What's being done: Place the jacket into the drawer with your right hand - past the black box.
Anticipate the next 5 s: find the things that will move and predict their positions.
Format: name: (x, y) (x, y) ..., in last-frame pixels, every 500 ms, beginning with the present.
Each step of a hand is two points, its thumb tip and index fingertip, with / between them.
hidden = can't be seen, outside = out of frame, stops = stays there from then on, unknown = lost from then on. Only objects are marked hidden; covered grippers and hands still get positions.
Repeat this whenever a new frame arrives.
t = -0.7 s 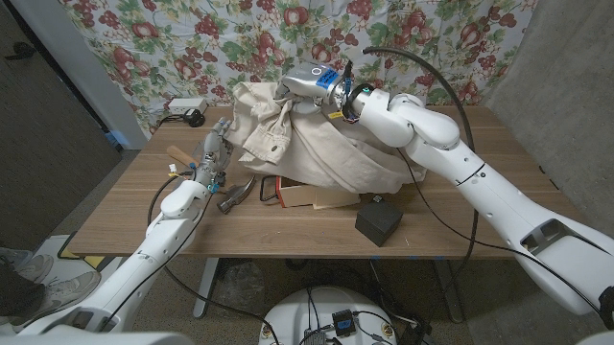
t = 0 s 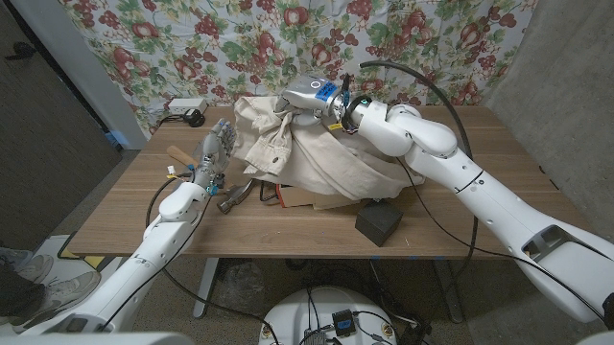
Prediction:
beige denim jacket: (322, 149) (324, 152) (325, 154) (326, 156) (327, 158) (328, 159) (330, 159) stops
right robot hand: (289, 118)/(276, 110) (288, 122)/(275, 114) (287, 126)/(274, 118) (287, 129)/(272, 122) (287, 135)/(272, 123) (287, 142)/(271, 124) (288, 150)/(270, 124) (285, 152)/(267, 121) (280, 151)/(264, 117) (274, 149)/(260, 113) (275, 141)/(262, 104)

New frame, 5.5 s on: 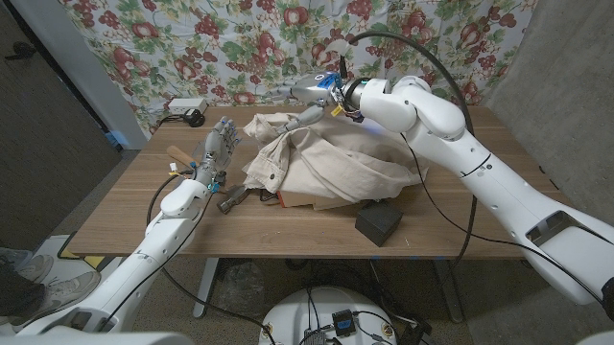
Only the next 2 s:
right robot hand: (275, 132)/(265, 95) (278, 126)/(272, 84) (282, 117)/(278, 75) (286, 107)/(283, 68) (291, 98)/(293, 58)

